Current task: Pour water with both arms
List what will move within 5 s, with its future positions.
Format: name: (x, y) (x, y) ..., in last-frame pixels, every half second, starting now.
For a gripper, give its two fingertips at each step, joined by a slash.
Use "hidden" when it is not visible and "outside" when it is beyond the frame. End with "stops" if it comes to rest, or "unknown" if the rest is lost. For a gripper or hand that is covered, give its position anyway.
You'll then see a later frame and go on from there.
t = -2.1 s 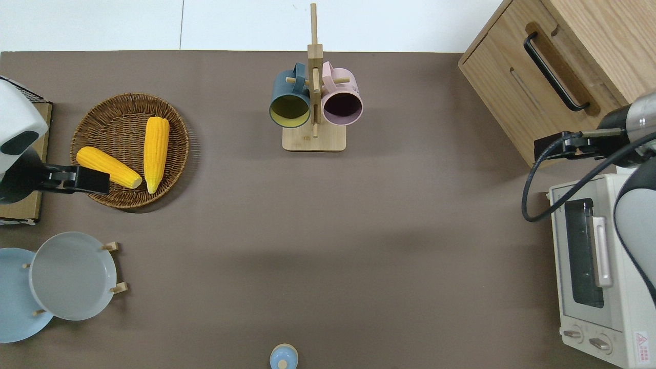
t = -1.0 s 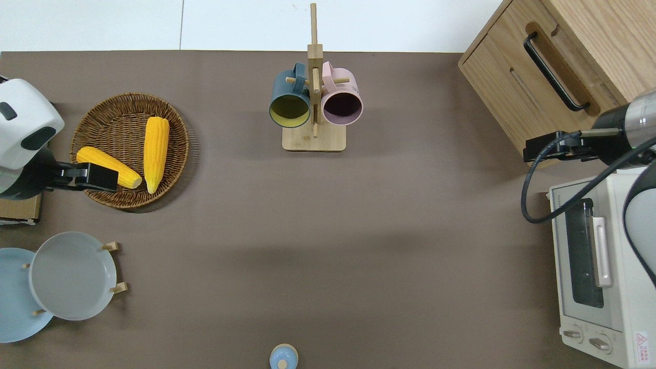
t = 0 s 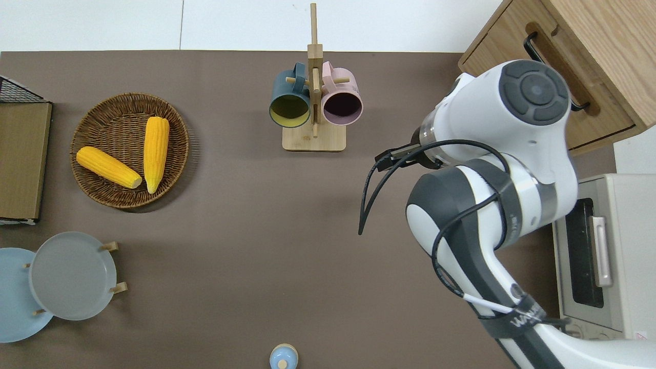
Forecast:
pink mug: (341, 96) (341, 96) (341, 96) (341, 96) (342, 95) (344, 93) (350, 91) (375, 96) (399, 101) (408, 124) (345, 192)
right gripper: (439, 119)/(457, 125) (389, 119)/(407, 122) (355, 114)/(373, 116) (352, 106)/(367, 107) (355, 104)/(363, 104) (360, 100)/(367, 99) (366, 98)/(373, 96) (391, 103)/(399, 100) (417, 107)/(424, 105) (425, 130)/(432, 128) (360, 196)/(367, 197)

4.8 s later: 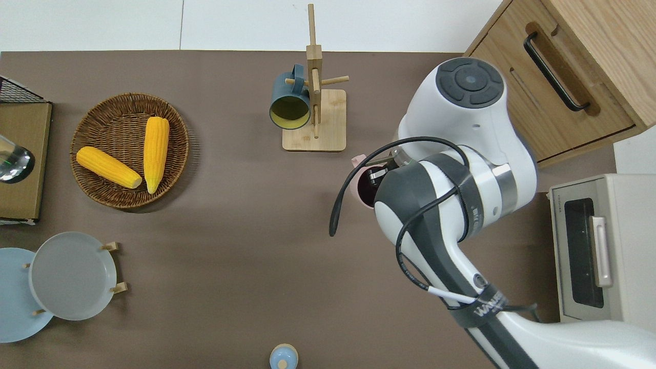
pink mug: (374, 182) (301, 206) (257, 218) (240, 220) (235, 216) stops
white bottle with steel base: (4, 158) (62, 185) (96, 205) (112, 215) (125, 220) (148, 226) (186, 234) (208, 241) (215, 248) (218, 253) (220, 253)
left gripper: outside (60, 178)/(83, 210) (77, 189)/(99, 220) (92, 200)/(115, 230) (105, 206)/(129, 234) (128, 212)/(154, 238) (168, 222)/(195, 245) (191, 229)/(218, 251) (201, 231)/(224, 251) (208, 231)/(225, 249) (211, 232)/(225, 246)
right gripper: (390, 187)/(397, 187) (316, 211)/(322, 212) (271, 223)/(277, 224) (254, 226)/(260, 227) (262, 218)/(273, 220) (318, 198)/(335, 202) (456, 170)/(475, 176) (566, 143)/(584, 150) outside outside outside

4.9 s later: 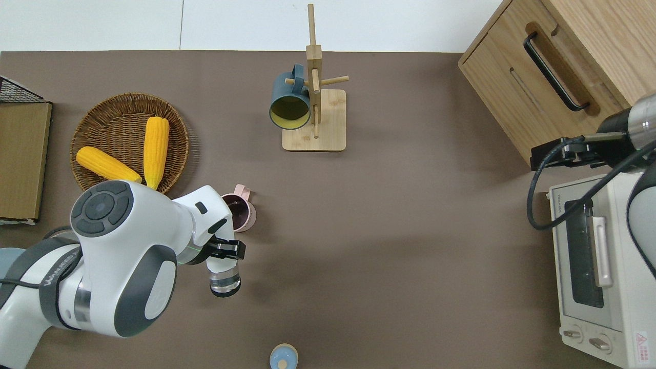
white bottle with steel base: (220, 253) (218, 254) (217, 255) (216, 252) (217, 252) (217, 253) (217, 253) (218, 253) (218, 253) (216, 253) (203, 247)
left gripper: (211, 232)/(226, 246) (210, 233)/(224, 246) (209, 234)/(223, 246) (210, 229)/(222, 242) (210, 228)/(223, 240) (211, 228)/(223, 241) (211, 229)/(224, 242) (209, 230)/(225, 246) (208, 232)/(226, 249) (203, 235)/(226, 255) (186, 234)/(213, 255)

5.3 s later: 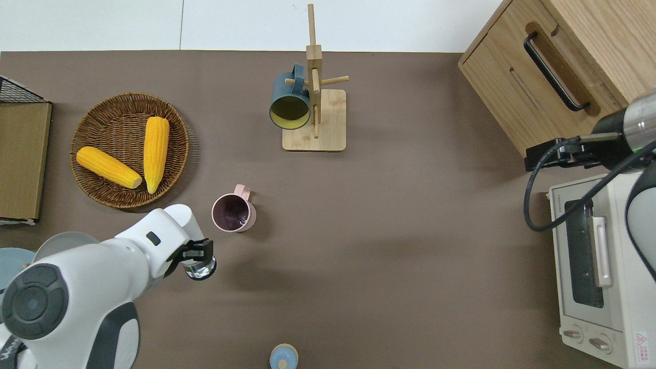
white bottle with steel base: (189, 241) (140, 211) (9, 140) hidden hidden hidden hidden hidden hidden hidden hidden
left gripper: (171, 228)/(199, 250) (121, 197)/(146, 224) (0, 121)/(8, 154) outside outside outside outside outside outside outside outside

